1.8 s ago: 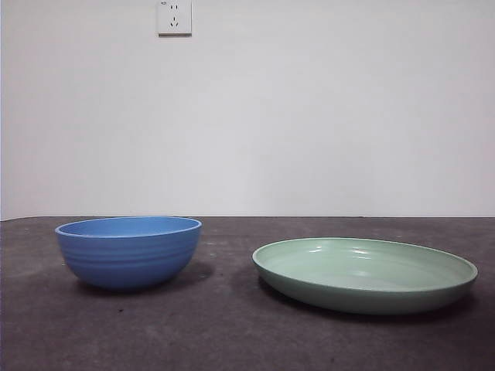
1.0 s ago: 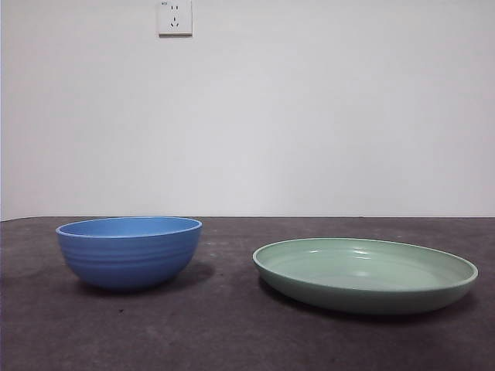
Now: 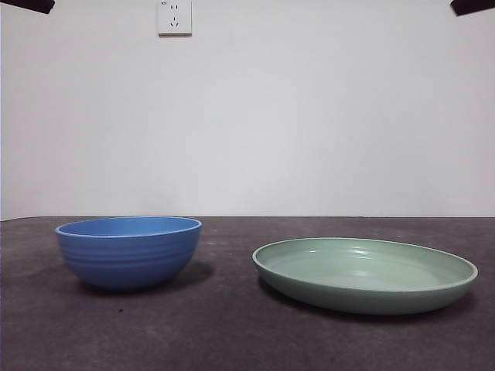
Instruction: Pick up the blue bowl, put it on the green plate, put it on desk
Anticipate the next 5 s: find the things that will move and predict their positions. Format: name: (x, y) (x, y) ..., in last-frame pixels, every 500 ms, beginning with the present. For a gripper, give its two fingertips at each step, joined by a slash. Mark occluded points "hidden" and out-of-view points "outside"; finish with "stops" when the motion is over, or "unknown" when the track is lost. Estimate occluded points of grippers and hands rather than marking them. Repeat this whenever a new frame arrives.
blue bowl: (128, 253) (128, 253) (128, 253) (128, 253) (128, 253) (128, 253) (128, 253) (140, 217) (230, 192) (333, 231) (357, 250)
left gripper: (49, 12)/(54, 3) (43, 23)/(58, 0) (28, 47)/(64, 1) (3, 101)/(69, 34) (0, 200)/(77, 157) (30, 250)/(98, 216) (52, 254)/(99, 234) (75, 212)/(97, 204) (168, 182)/(177, 179) (267, 218)/(277, 216) (287, 236)/(304, 234)
right gripper: (451, 5)/(456, 15) (445, 16)/(451, 28) (471, 60)/(475, 66) (471, 60)/(475, 66) (471, 60)/(475, 66) (471, 60)/(475, 66) (471, 60)/(475, 66) (473, 55)/(476, 61) outside outside outside

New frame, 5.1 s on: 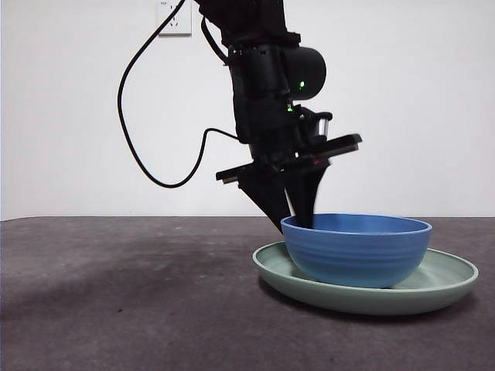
blue bowl: (357, 250) (357, 250) (357, 250) (357, 250) (357, 250) (357, 250) (357, 250) (357, 250) (357, 250) (357, 248) (339, 228)
green plate: (365, 276) (365, 276) (365, 276) (365, 276) (365, 276) (365, 276) (365, 276) (365, 276) (365, 276) (364, 274) (346, 255)
left gripper: (286, 236)/(306, 233) (263, 158)/(329, 138) (235, 53)/(306, 10) outside outside outside outside outside outside outside outside
right gripper: outside outside outside outside outside outside (480, 154)/(493, 180) (441, 215)/(493, 243) (432, 248)/(475, 269) (434, 270)/(455, 272) (416, 253)/(435, 251)

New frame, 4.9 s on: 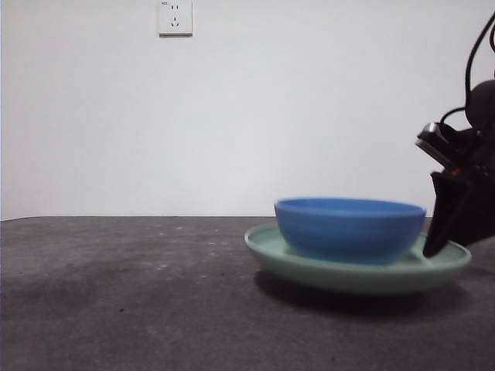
blue bowl: (350, 231) (260, 210) (219, 231) (214, 249) stops
green plate: (357, 257) (265, 236) (222, 257) (217, 276) stops
right gripper: (426, 256)/(445, 254) (343, 233)/(357, 231) (306, 253)/(318, 251) (289, 231)/(324, 250) (351, 82)/(424, 111) outside outside outside outside outside outside

